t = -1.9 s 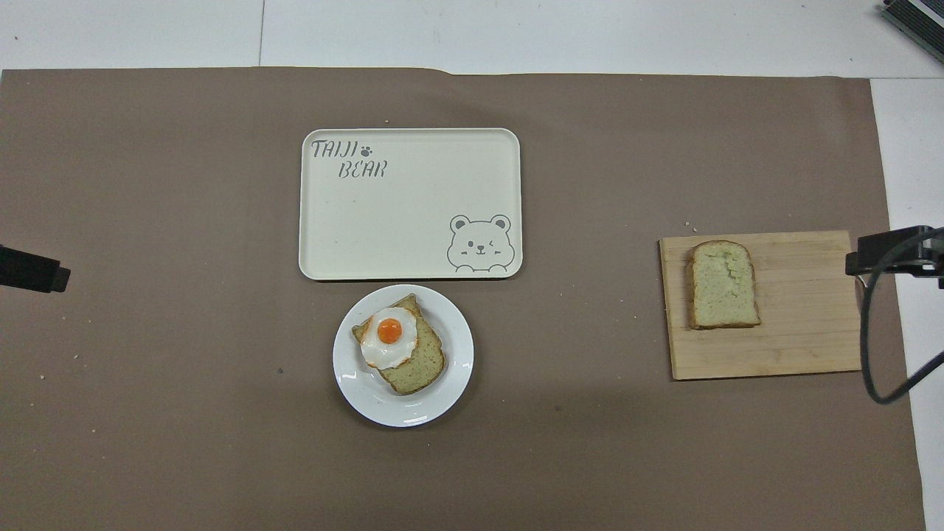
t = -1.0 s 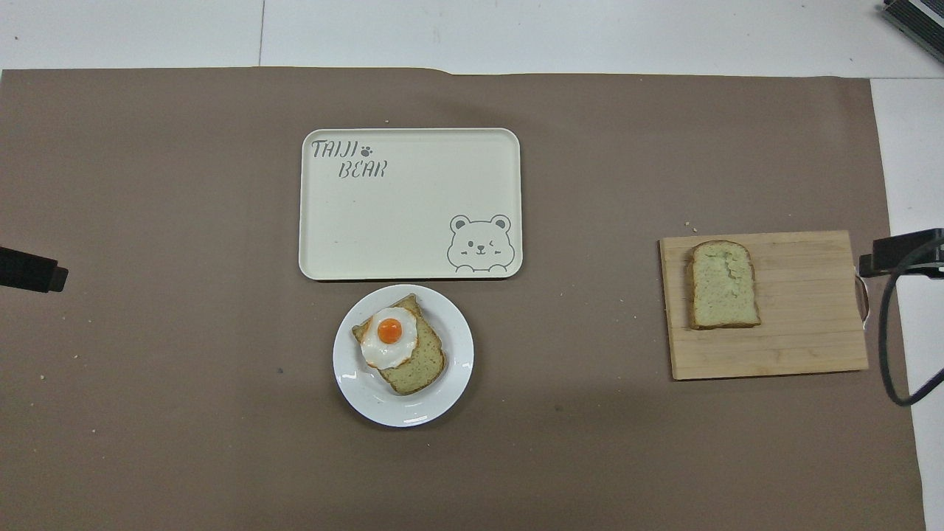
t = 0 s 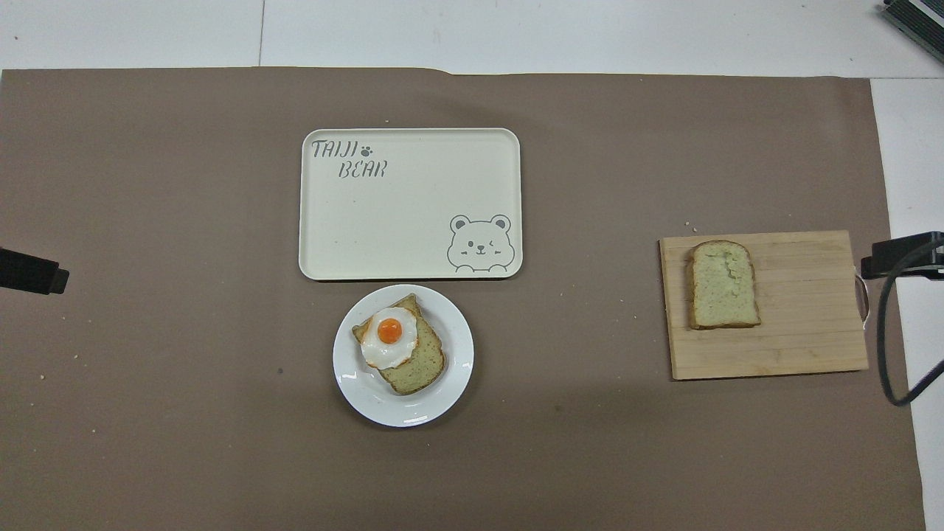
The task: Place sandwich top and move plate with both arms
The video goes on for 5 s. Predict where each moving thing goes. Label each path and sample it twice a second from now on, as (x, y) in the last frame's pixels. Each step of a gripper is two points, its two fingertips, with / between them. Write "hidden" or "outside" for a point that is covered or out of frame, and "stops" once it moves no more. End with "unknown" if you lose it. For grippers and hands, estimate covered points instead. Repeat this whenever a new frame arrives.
plain bread slice: (723, 285) (723, 285) (723, 285) (723, 285) (723, 285) (723, 285) (723, 285) (722, 285) (720, 285) (721, 282) (738, 273)
robot's right gripper: outside/(868, 269) outside/(870, 268) (927, 268)/(843, 261) (879, 262)/(804, 256) (821, 247)/(758, 246) (796, 250)/(742, 253) (776, 269)/(727, 272) (764, 275)/(721, 277) (746, 277)/(732, 278) (743, 276)/(736, 276) (767, 253)/(764, 254)

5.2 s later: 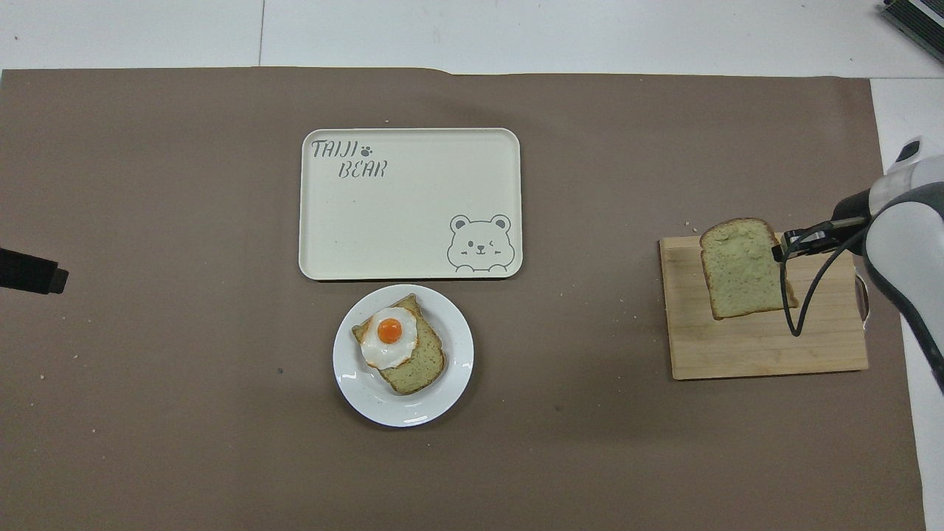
plain bread slice: (745, 268) (744, 281) (677, 295) (546, 326) (463, 342) (386, 354) (386, 345) (394, 336) stops
robot's right gripper: (781, 254)/(778, 254) (780, 263)/(777, 264) (684, 282)/(681, 283) (575, 310)/(572, 310) (453, 334)/(449, 334) (393, 354)/(390, 354) (422, 332)/(419, 332) (428, 326)/(425, 326) (427, 330)/(424, 330) (461, 312)/(420, 313) (548, 260)/(493, 261)

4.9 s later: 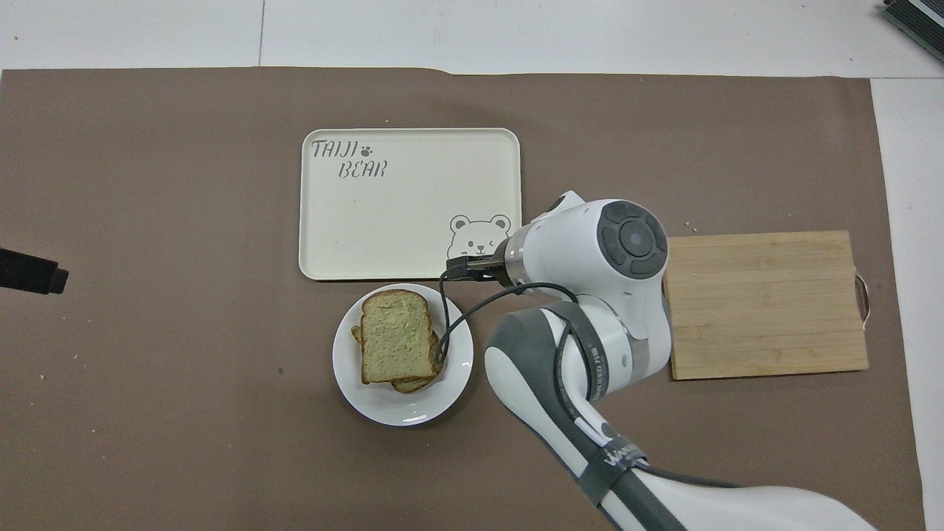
robot's left gripper: (59, 281)/outside (65, 283)/outside (151, 298)/(86, 293) (274, 309)/(229, 313) (321, 337)/(291, 338) (336, 352)/(314, 352) (345, 358)/(330, 356) (350, 354)/(341, 354) (352, 361)/(350, 360) (355, 363)/(355, 363) (355, 349)/(354, 349)
robot's right gripper: (520, 269)/(466, 270) (632, 240)/(573, 242) (729, 221)/(663, 216) (818, 244)/(750, 229) (859, 248)/(786, 232) (933, 270)/(851, 253) outside/(871, 272) (937, 278)/(849, 277) (935, 275)/(848, 272) (942, 271)/(855, 266) (942, 271)/(855, 266)

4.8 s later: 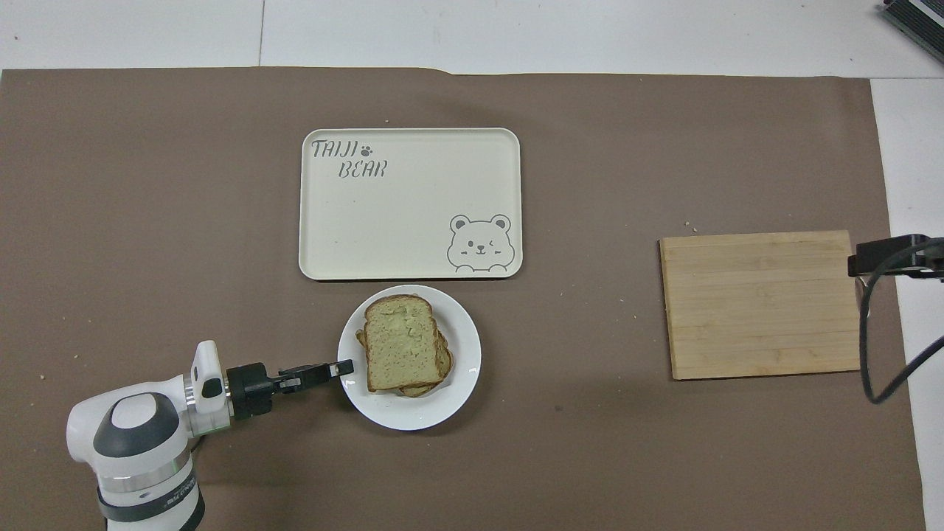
plain bread slice: (401, 344) (392, 301) (375, 198) (385, 185) (392, 174) stops
white round plate: (410, 357) (402, 316) (387, 215) (394, 200) (400, 189) stops
bread slice with fried egg: (406, 348) (399, 307) (384, 207) (390, 193) (395, 181) stops
robot's left gripper: (357, 361)/(356, 361) (342, 304)/(342, 304) (334, 228)/(334, 229) (346, 206)/(346, 207) (350, 203)/(343, 210) (307, 187)/(281, 197) (226, 182)/(177, 177) (81, 211)/(8, 190) (31, 265)/outside (10, 285)/outside (0, 288)/outside

